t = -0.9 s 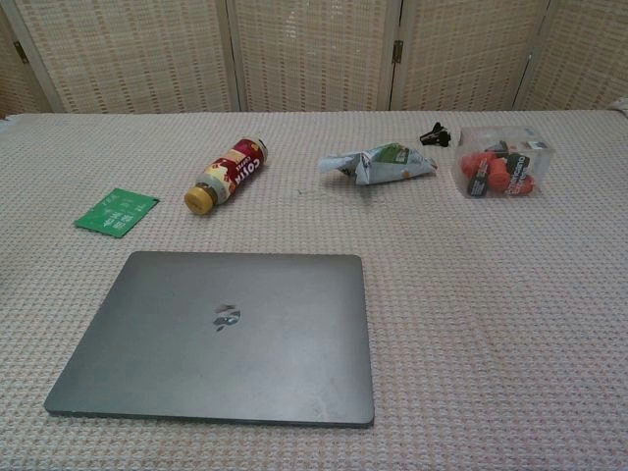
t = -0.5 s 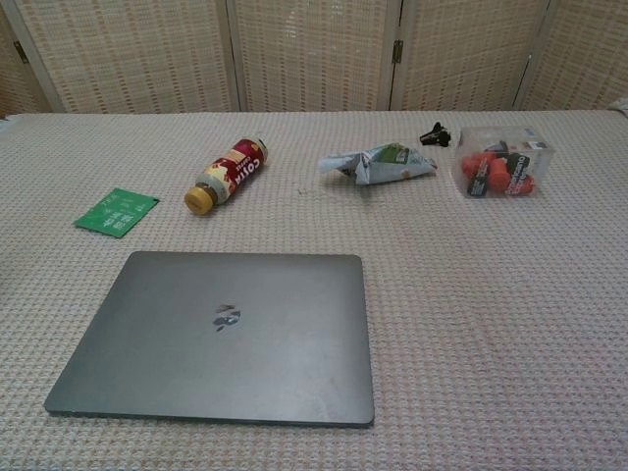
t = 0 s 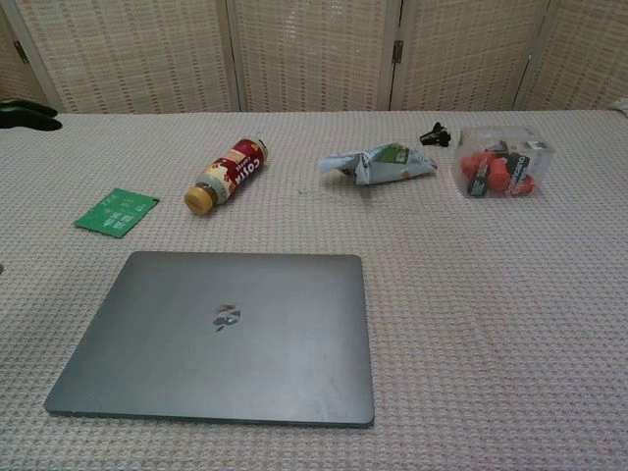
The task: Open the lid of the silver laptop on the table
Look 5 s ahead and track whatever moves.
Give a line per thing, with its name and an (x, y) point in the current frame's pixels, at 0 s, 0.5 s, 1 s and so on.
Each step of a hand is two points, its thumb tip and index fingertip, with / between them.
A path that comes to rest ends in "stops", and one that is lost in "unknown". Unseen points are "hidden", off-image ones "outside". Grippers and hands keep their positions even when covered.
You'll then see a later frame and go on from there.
silver laptop: (226, 334) (226, 334) (226, 334) (226, 334) (226, 334) (228, 321) (231, 299) (230, 281) (229, 277) stops
left robot hand: (1, 269)/(61, 126) (101, 386)/(220, 249) (176, 431)/(291, 302) (215, 435)/(314, 318) (214, 431)/(307, 319) (219, 405)/(298, 316) (220, 353)/(286, 287) (222, 275)/(279, 215) (227, 226)/(282, 167) (229, 219)/(285, 160) (231, 215)/(286, 155)
right robot hand: outside outside outside outside outside outside outside (626, 339)/(541, 265) (529, 345)/(442, 286) (417, 352)/(335, 310) (371, 364)/(297, 332)

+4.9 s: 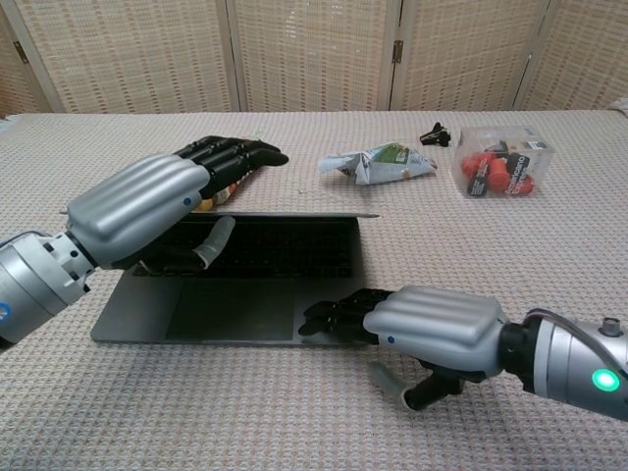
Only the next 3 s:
silver laptop: (232, 277) (229, 268) (225, 256) (225, 225) (226, 199) (229, 192) (231, 190)
Costa coffee bottle: (229, 174) (224, 172) (213, 168) hidden hidden hidden hidden
left robot hand: (232, 218)/(289, 160) (229, 203)/(278, 137) (217, 191)/(244, 92) (174, 150)/(186, 61) (137, 115)/(136, 34) (130, 102)/(126, 28) (132, 98)/(129, 27)
right robot hand: (373, 364)/(298, 332) (365, 364)/(292, 332) (358, 360)/(289, 328) (355, 355)/(286, 323) (352, 351)/(284, 319) stops

